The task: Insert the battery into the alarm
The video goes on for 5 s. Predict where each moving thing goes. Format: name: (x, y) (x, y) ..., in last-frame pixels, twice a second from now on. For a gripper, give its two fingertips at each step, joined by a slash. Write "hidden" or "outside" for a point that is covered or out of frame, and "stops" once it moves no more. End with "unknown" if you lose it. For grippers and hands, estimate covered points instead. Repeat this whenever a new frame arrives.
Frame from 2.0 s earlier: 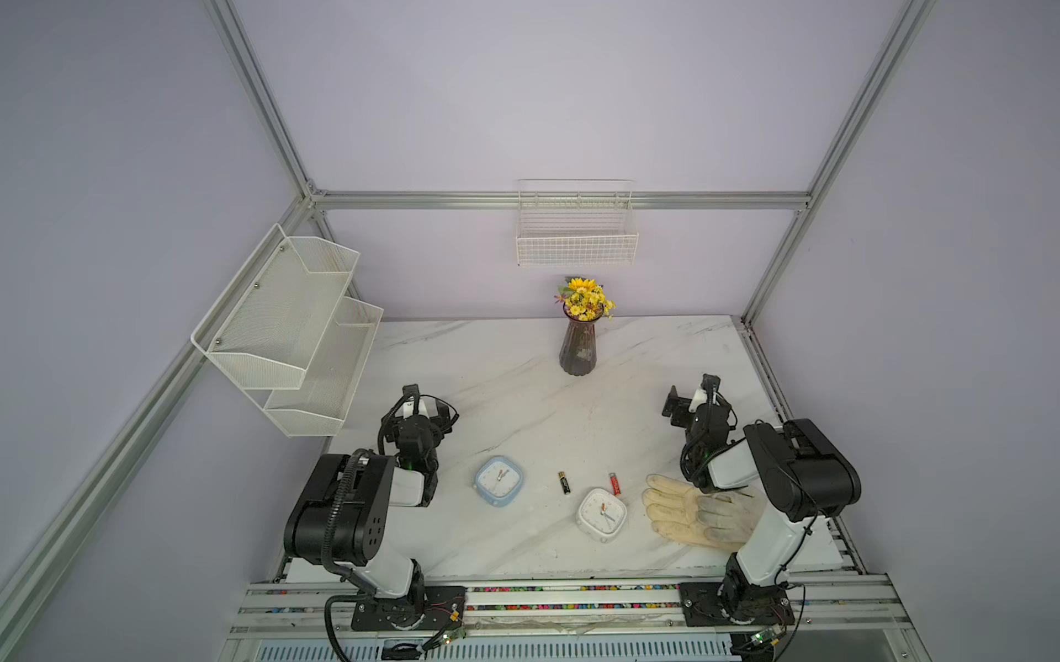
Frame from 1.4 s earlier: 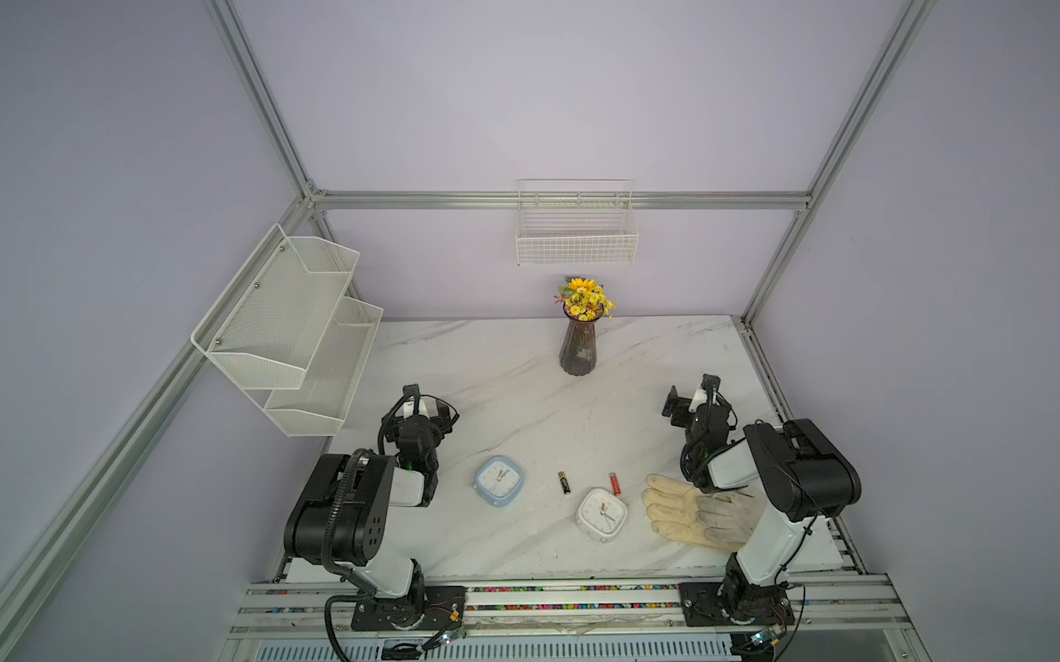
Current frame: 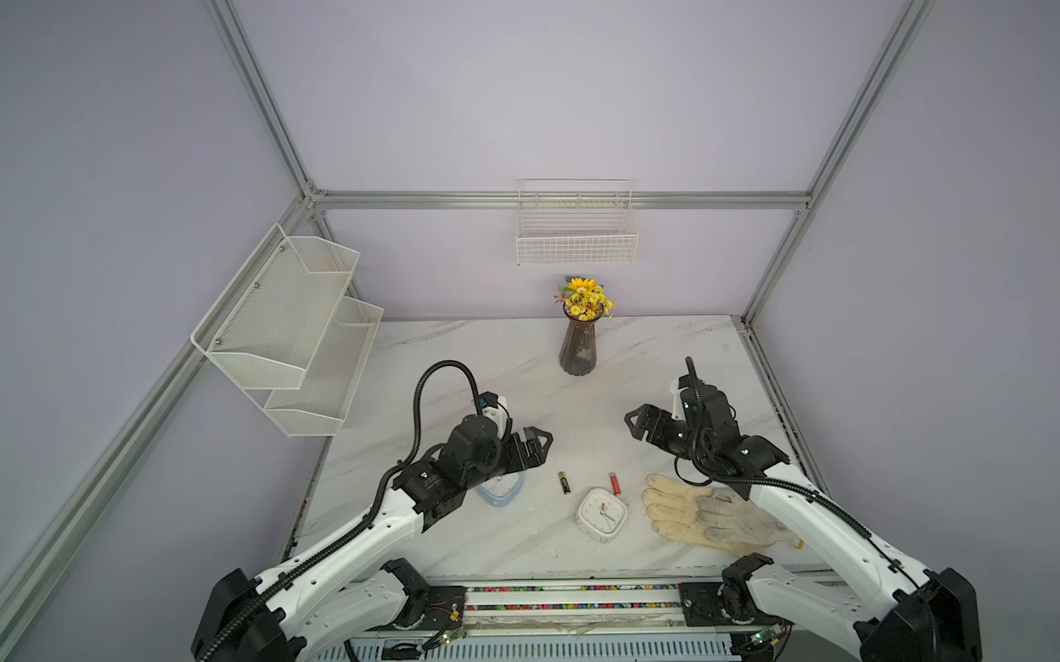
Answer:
white alarm clock: (601, 515) (601, 515) (601, 515) (599, 513) (595, 510) (591, 506) (589, 484) (586, 462) hidden hidden hidden
left gripper: (533, 429)/(553, 437) (562, 477)/(579, 490) (582, 499)/(599, 515) (586, 500)/(601, 515) (582, 498)/(596, 511) (578, 496)/(591, 506) (579, 478)/(589, 487) (579, 459)/(587, 468) (597, 444)/(604, 454) (627, 439)/(634, 452) (649, 436)/(656, 451)
right gripper: (626, 417)/(641, 409) (617, 462)/(628, 455) (608, 493)/(616, 485) (603, 501)/(610, 492) (600, 500)/(608, 491) (598, 500)/(606, 490) (598, 475)/(605, 466) (598, 450)/(603, 443) (616, 432)/(622, 423) (645, 422)/(652, 411) (667, 414)/(675, 403)

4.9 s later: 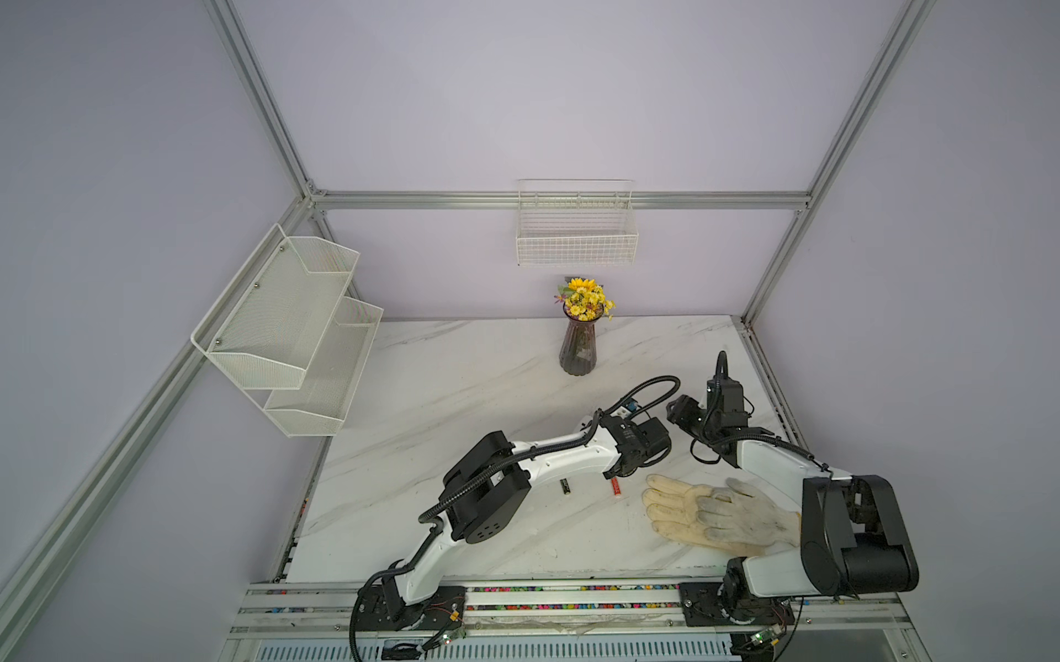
left gripper: (651, 435)/(658, 450) (641, 441)/(648, 455) (610, 439)/(613, 455) (577, 426)/(579, 445) (576, 425)/(576, 440) (581, 434)/(581, 447) stops
right gripper: (667, 414)/(676, 402) (663, 415)/(670, 406) (647, 418)/(655, 409) (609, 424)/(617, 414) (591, 435)/(597, 425) (593, 445)/(596, 435) (590, 439)/(593, 430) stops

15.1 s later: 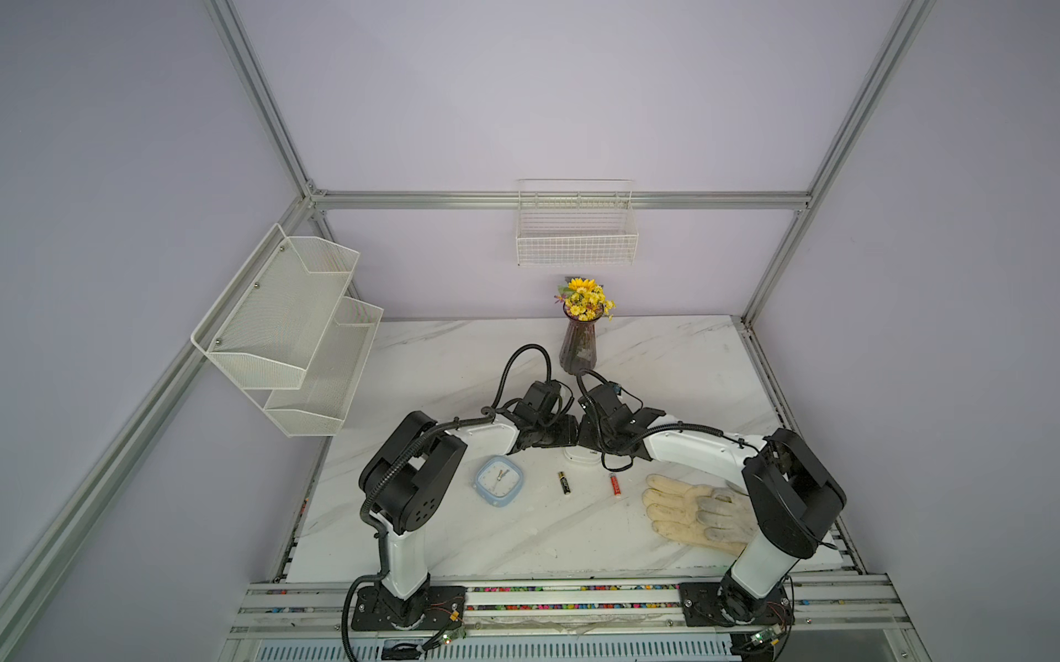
right gripper: (578, 444)/(580, 437) (580, 444)/(583, 437) (586, 444)/(588, 437) (586, 445)/(588, 438) (585, 446)/(588, 440) (586, 449)/(589, 442) (591, 450)/(593, 444) (608, 458)/(611, 452) (616, 465)/(620, 459) (603, 463)/(606, 453) (597, 487)/(603, 478)

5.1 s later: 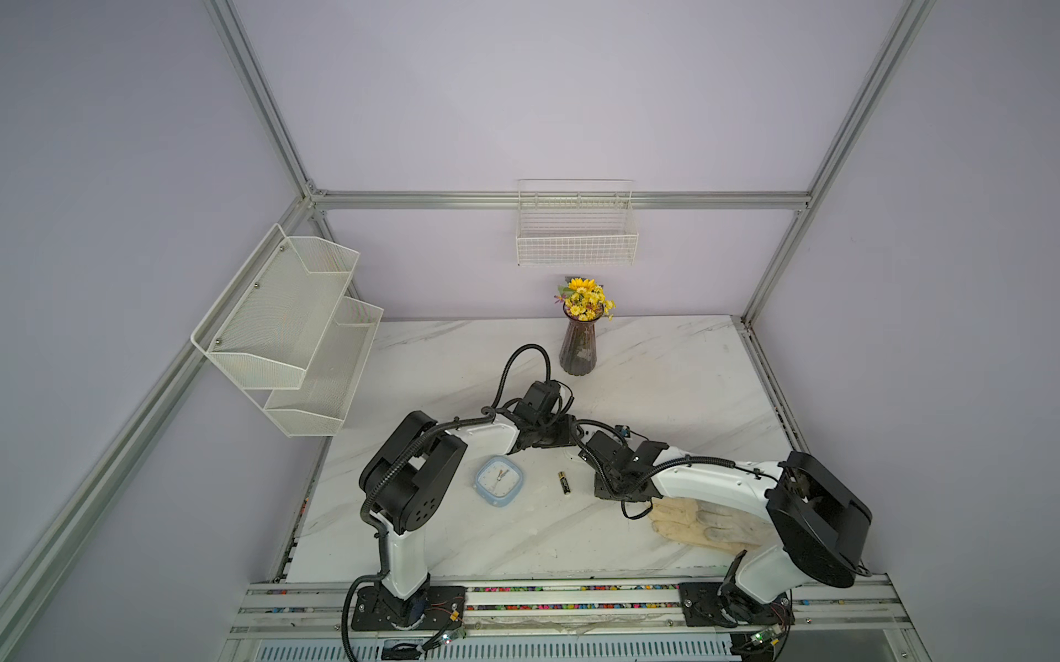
left gripper: (583, 430)/(578, 442) (583, 430)/(578, 442) (583, 434)/(578, 446) (583, 435)/(578, 448) (583, 436)/(578, 449) (582, 438)/(577, 451) (581, 440)/(576, 452) (575, 451)/(574, 462) (580, 460)/(578, 472) (586, 454)/(583, 466) (588, 442)/(586, 453)
right gripper: (596, 493)/(603, 485) (595, 492)/(601, 485) (603, 486)/(606, 480) (591, 464)/(595, 457) (584, 454)/(587, 448) (582, 456)/(586, 449) (580, 457)/(585, 450) (594, 433)/(598, 427) (593, 423)/(596, 416) (596, 432)/(600, 424) (608, 445)/(613, 435)

